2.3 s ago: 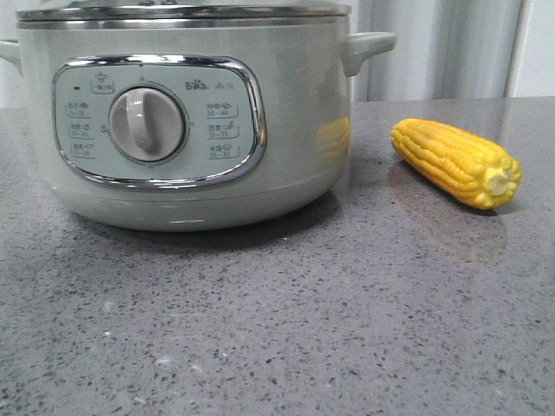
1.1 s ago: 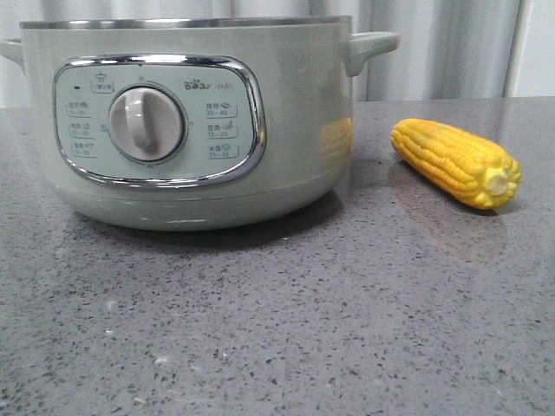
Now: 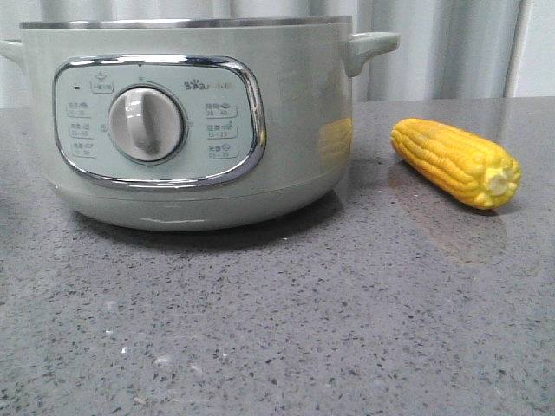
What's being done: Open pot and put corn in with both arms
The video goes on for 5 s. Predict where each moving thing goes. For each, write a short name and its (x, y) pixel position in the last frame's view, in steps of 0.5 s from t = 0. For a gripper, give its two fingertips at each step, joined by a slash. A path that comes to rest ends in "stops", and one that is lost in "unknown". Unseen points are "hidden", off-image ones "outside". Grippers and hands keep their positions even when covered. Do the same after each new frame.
yellow corn cob: (456, 163) (456, 163) (456, 163) (456, 163) (456, 163) (473, 158) hidden hidden hidden hidden hidden
right gripper: outside outside outside outside (460, 149)/(529, 159) (471, 182)/(543, 161) outside outside outside outside outside

